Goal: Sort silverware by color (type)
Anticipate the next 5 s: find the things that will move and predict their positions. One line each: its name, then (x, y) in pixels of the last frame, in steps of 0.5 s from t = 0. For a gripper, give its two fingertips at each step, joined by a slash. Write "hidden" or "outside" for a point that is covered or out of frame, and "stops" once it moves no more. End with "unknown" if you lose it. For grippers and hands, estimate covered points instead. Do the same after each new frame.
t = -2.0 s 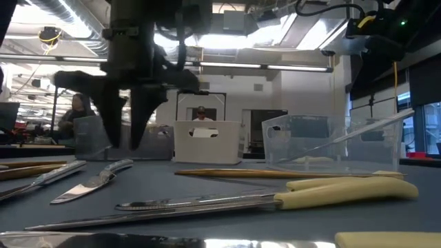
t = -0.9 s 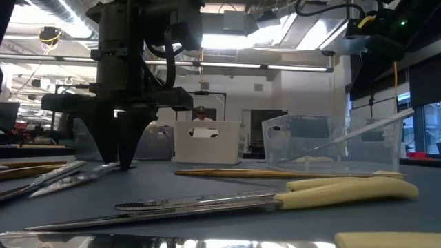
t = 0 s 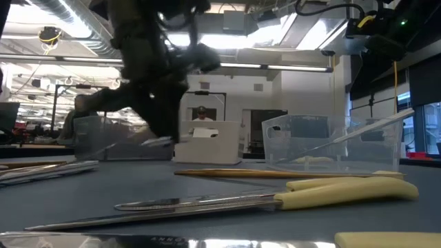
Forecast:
silver knife: (118, 150) (211, 104) (248, 72) (285, 40) (294, 50) (307, 56) (317, 69) (316, 70) (316, 71) (311, 75) (312, 75)
robot's left gripper: (171, 142)/(176, 141) (247, 86)/(250, 83) (286, 31)/(287, 27) outside (301, 3)/(302, 1) (311, 44)/(312, 43) (315, 72)/(316, 72) (314, 72)/(315, 72) (314, 72)/(315, 71) (311, 75)/(312, 74) (312, 75)/(314, 75)
robot's right gripper: (352, 90)/(353, 89) (353, 90)/(353, 90) (354, 90)/(354, 91) (354, 90)/(354, 90) (347, 68)/(348, 70) (342, 54)/(342, 57) stops

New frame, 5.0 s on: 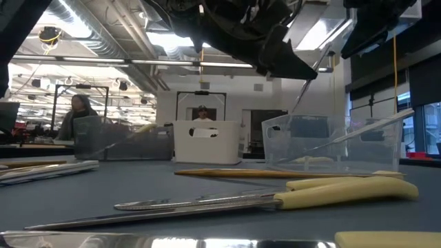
silver knife: (312, 75) (345, 126) (352, 136) stops
robot's left gripper: (312, 75)/(314, 75) (311, 75)/(314, 74) (310, 68)/(313, 66) (283, 23)/(285, 19) (240, 8)/(241, 4) (230, 35)/(231, 32) (227, 53)/(228, 50) stops
robot's right gripper: (342, 54)/(343, 57) (342, 54)/(343, 57) (342, 54)/(343, 57) (318, 41)/(318, 43) (306, 78)/(306, 79) (310, 115)/(309, 115) (316, 144)/(314, 143) (317, 155)/(315, 155) (315, 161)/(312, 160) (316, 163)/(313, 162) (317, 163)/(315, 163)

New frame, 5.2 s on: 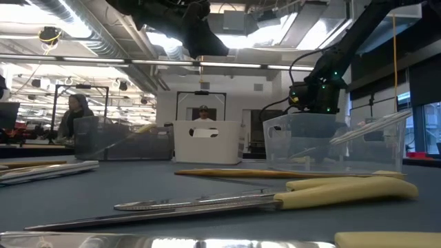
yellow-handled knife: (311, 161) (320, 161) (345, 157) (359, 152) (337, 130) (302, 94) (262, 77) (228, 54) (209, 35) (206, 32) (206, 32)
robot's left gripper: (227, 53)/(227, 50) (227, 53)/(227, 50) (227, 54)/(227, 50) (225, 56)/(226, 54) (225, 56)/(226, 54) (222, 55)/(223, 51) (195, 54)/(196, 50) (202, 46)/(203, 40) (211, 40)/(214, 33) (218, 40)/(220, 32) (219, 36)/(222, 28)
robot's right gripper: (318, 163)/(316, 163) (328, 164)/(327, 164) (357, 156)/(355, 156) (374, 149)/(373, 149) (347, 120)/(345, 120) (308, 92)/(306, 92) (269, 78)/(267, 76) (238, 53)/(237, 51) (229, 46)/(228, 43) (229, 47)/(227, 44) (227, 44)/(225, 42)

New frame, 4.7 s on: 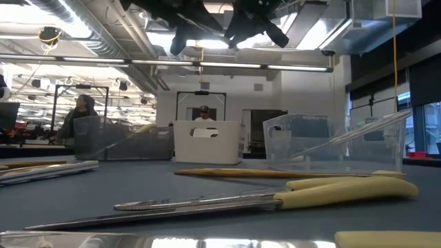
yellow-handled knife: (206, 32) (206, 31) (202, 36) (199, 40) (195, 43) (193, 44) (192, 44) (184, 54) (168, 79) (155, 105) (150, 115)
robot's left gripper: (219, 38)/(221, 30) (218, 39)/(221, 31) (216, 41)/(219, 33) (215, 43)/(218, 35) (215, 42)/(216, 40) (216, 40)/(217, 37) (215, 42)/(216, 39) (210, 48)/(211, 46) (186, 78)/(187, 76) (171, 111)/(173, 111) (166, 119)/(168, 119)
robot's right gripper: (228, 45)/(226, 43) (226, 43)/(224, 41) (222, 40)/(220, 37) (220, 39)/(218, 36) (221, 39)/(219, 36) (222, 41)/(216, 32) (232, 48)/(225, 39) (252, 43)/(246, 34) (284, 57)/(279, 53) (288, 70)/(282, 66) (286, 70)/(280, 66)

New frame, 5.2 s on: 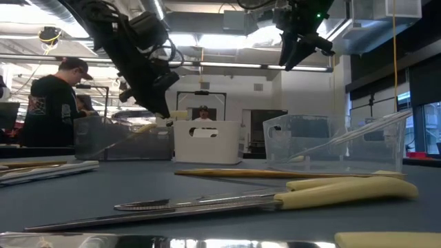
yellow-handled knife: (150, 114) (136, 107) (134, 114) (131, 121) (129, 129) (128, 137) stops
robot's left gripper: (166, 117)/(167, 116) (152, 109)/(154, 108) (146, 123)/(148, 123) (142, 129)/(144, 129) (142, 129)/(145, 129) (141, 130)/(148, 128) (148, 122)/(155, 120) (151, 96)/(157, 92) (159, 81)/(163, 76) (167, 55)/(168, 47) (160, 38)/(158, 26)
robot's right gripper: (285, 70)/(280, 66) (285, 70)/(280, 66) (285, 70)/(280, 66) (285, 70)/(280, 66) (285, 70)/(280, 66) (289, 70)/(284, 66) (299, 69)/(295, 67) (297, 67)/(293, 67) (296, 15)/(287, 28) (262, 13)/(260, 25) (246, 62)/(247, 71)

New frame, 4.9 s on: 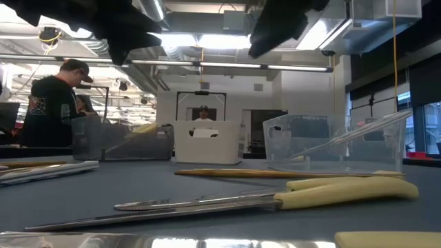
gold knife: (284, 174) (284, 174) (284, 174) (284, 174) (284, 174) (281, 174) (276, 174) (247, 156) (219, 95) (192, 63) (203, 57)
robot's left gripper: (161, 41)/(161, 30) (154, 30)/(151, 18) (155, 33)/(153, 21) (155, 34)/(153, 22) (155, 34)/(152, 22) (155, 35)/(152, 23) (154, 35)/(152, 23) (154, 36)/(152, 24) (152, 27)/(149, 15) (131, 1)/outside (125, 14)/(119, 2)
robot's right gripper: (252, 48)/(252, 58) (231, 120)/(237, 124) (224, 151)/(234, 151) (232, 173)/(243, 170) (237, 181)/(244, 178) (241, 181)/(242, 181) (235, 180)/(235, 179) (212, 155)/(212, 155) (192, 96)/(192, 96) (174, 63)/(174, 63) (190, 55)/(190, 55)

